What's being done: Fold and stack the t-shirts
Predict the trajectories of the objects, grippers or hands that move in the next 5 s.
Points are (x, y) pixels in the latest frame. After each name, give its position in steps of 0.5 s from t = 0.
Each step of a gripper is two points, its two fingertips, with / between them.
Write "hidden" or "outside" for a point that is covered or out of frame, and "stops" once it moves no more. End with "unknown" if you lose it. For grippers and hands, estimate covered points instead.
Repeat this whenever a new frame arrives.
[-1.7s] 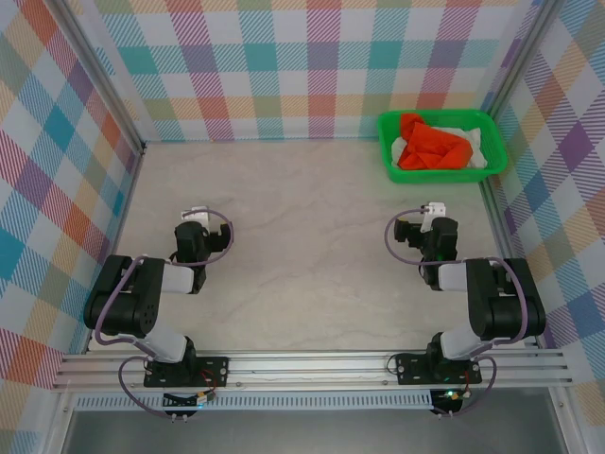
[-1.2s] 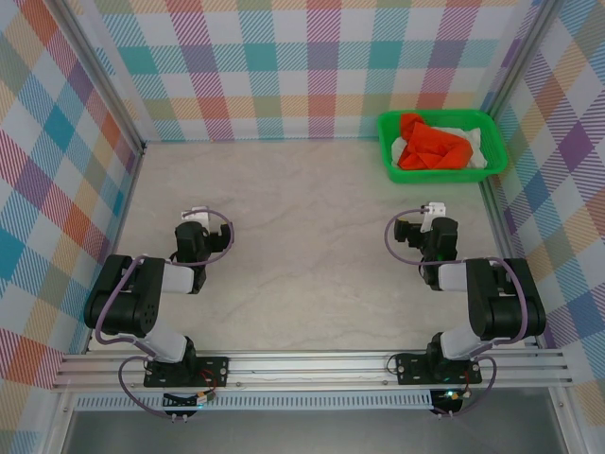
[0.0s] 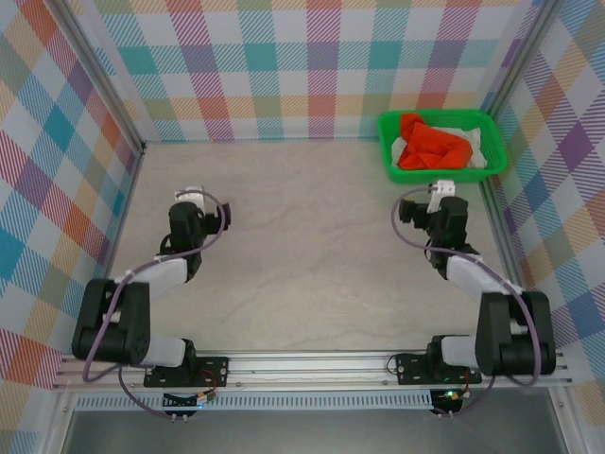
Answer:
orange-red t-shirt: (430, 147) (430, 147) (430, 147) (430, 147) (423, 152) (408, 162) (384, 191) (354, 245) (352, 255) stops
robot's left gripper: (189, 208)/(222, 205) (190, 200)/(222, 194) (193, 199)/(224, 193) (198, 201)/(228, 195) (196, 201)/(227, 195) (195, 198)/(226, 193) (190, 198)/(220, 191) (201, 225)/(227, 217) (251, 246)/(276, 241) (307, 219)/(330, 218) (329, 237)/(336, 237)
robot's right gripper: (407, 200)/(440, 201) (428, 152)/(459, 159) (435, 151)/(463, 158) (444, 160)/(454, 163) (448, 151)/(449, 151) (442, 124)/(443, 124) (392, 149)/(393, 149) (351, 258)/(352, 258) (360, 282)/(379, 284) (387, 248)/(413, 259) (381, 245)/(399, 254)

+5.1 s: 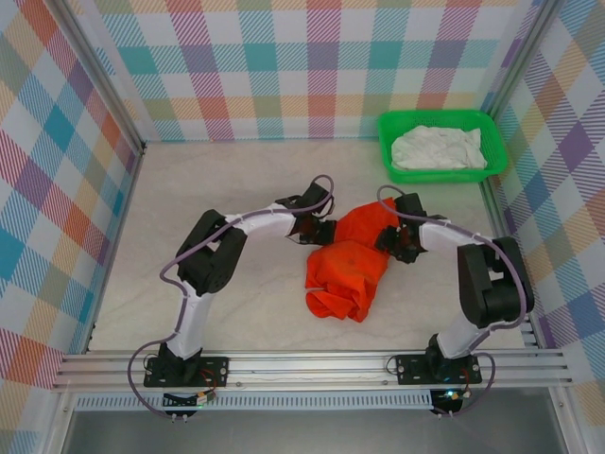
orange-red t-shirt: (354, 259) (337, 258) (321, 257) (320, 257) (320, 257) (295, 259) (265, 261) (255, 262) (259, 261) stops
robot's left gripper: (330, 241)/(330, 241) (299, 255)/(299, 255) (286, 269)/(287, 269) (286, 271)/(286, 271) (287, 264)/(287, 264) (283, 261)/(283, 261) (261, 258)/(262, 258) (253, 257)/(253, 257) (261, 248)/(261, 248) stops
robot's right gripper: (379, 246)/(394, 254) (349, 216)/(353, 218) (277, 203)/(285, 204) (331, 220)/(350, 223) (353, 283)/(379, 294) (321, 259)/(340, 267) (267, 227)/(282, 234) (290, 210)/(313, 214) (297, 290)/(316, 294) (284, 266)/(296, 280) (276, 265)/(280, 274)

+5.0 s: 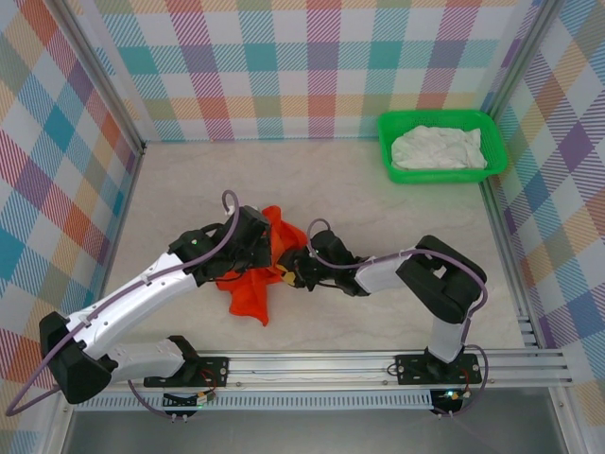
orange-red t-shirt: (262, 261) (260, 263) (297, 272) (356, 291) (356, 287) (355, 282) (355, 277) (354, 266) (360, 258) (366, 258) (369, 258)
robot's left gripper: (263, 251)/(263, 251) (263, 254)/(263, 254) (317, 262)/(317, 262) (368, 270)/(388, 273) (305, 258)/(328, 260) (295, 280)/(308, 280) (310, 278)/(310, 278) (284, 233)/(284, 233) (301, 198)/(304, 198) (287, 215)/(302, 215) (295, 229)/(306, 228)
robot's right gripper: (276, 265)/(280, 274) (285, 251)/(285, 251) (327, 208)/(328, 208) (383, 224)/(383, 224) (365, 224)/(390, 225) (357, 286)/(381, 289) (363, 303)/(363, 303) (384, 278)/(385, 278) (386, 267)/(386, 267) (396, 273)/(396, 273) (394, 274)/(395, 274)

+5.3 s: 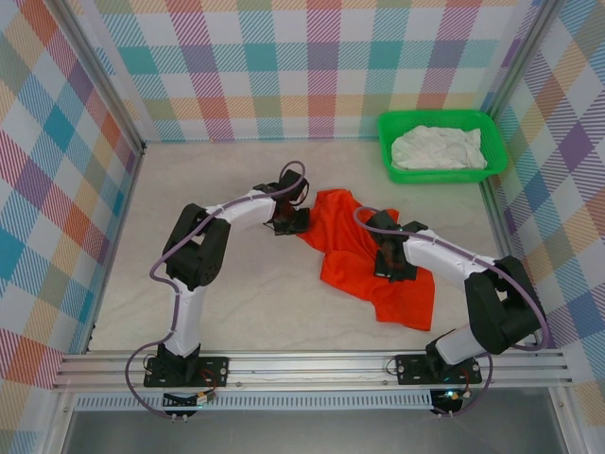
orange-red t-shirt: (369, 258) (364, 260) (355, 258) (353, 258) (353, 258) (353, 258) (353, 257) (351, 262) (344, 262) (333, 261) (333, 261)
robot's left gripper: (300, 230)/(300, 230) (279, 230)/(280, 230) (264, 219)/(264, 219) (293, 200)/(308, 201) (253, 230)/(275, 230) (270, 254)/(270, 254) (265, 238)/(277, 241) (262, 251)/(278, 256) (253, 268)/(258, 268) (235, 286)/(241, 285) (237, 297)/(242, 295)
robot's right gripper: (394, 274)/(394, 274) (399, 272)/(399, 272) (401, 272)/(401, 272) (401, 272)/(401, 272) (401, 272)/(401, 272) (401, 272)/(401, 272) (401, 273)/(401, 273) (402, 274)/(402, 274) (386, 275)/(396, 277) (380, 269)/(398, 273) (390, 273)/(403, 279)

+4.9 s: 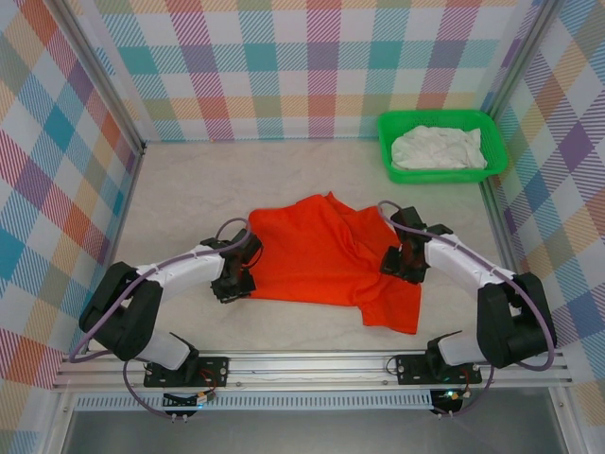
orange-red t-shirt: (333, 261) (334, 261) (332, 261) (331, 267) (330, 267) (330, 268) (330, 268) (330, 268) (336, 270) stops
robot's left gripper: (235, 298)/(242, 296) (247, 273)/(254, 271) (270, 260)/(274, 259) (259, 281)/(264, 280) (258, 231)/(273, 229) (248, 219)/(261, 216) (261, 223)/(272, 221) (264, 227)/(264, 227) (238, 205)/(238, 205) (242, 212)/(242, 212) (255, 241)/(255, 241)
robot's right gripper: (387, 271)/(402, 277) (396, 273)/(406, 280) (397, 269)/(406, 277) (402, 273)/(411, 282) (395, 237)/(410, 245) (341, 203)/(353, 203) (328, 210)/(338, 209) (336, 209)/(337, 209) (362, 195)/(363, 195) (378, 199)/(378, 199) (389, 207)/(389, 207)

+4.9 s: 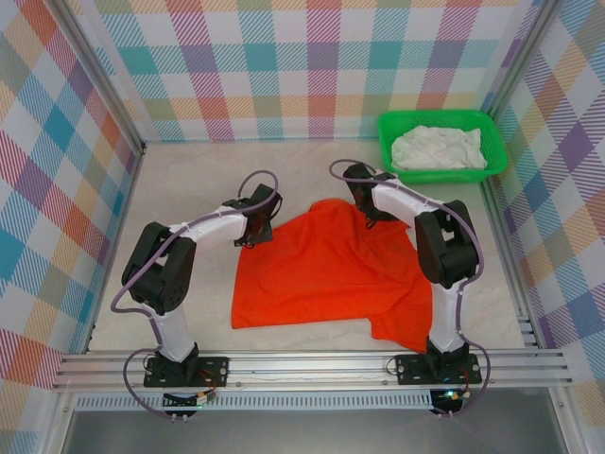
robot's left gripper: (253, 236)/(253, 236) (250, 265)/(250, 265) (242, 269)/(242, 269) (240, 225)/(246, 224) (216, 233)/(224, 231) (222, 240)/(228, 238) (230, 243)/(233, 243) (232, 245)/(235, 244) (244, 264)/(257, 261) (270, 261)/(270, 261) (264, 250)/(264, 250)
robot's right gripper: (393, 212)/(394, 212) (366, 161)/(367, 161) (359, 166)/(368, 166) (332, 180)/(355, 182) (284, 235)/(305, 237) (304, 245)/(305, 245) (290, 225)/(299, 226) (288, 230)/(296, 231) (302, 243)/(308, 244) (307, 243)/(308, 243) (312, 235)/(312, 235)

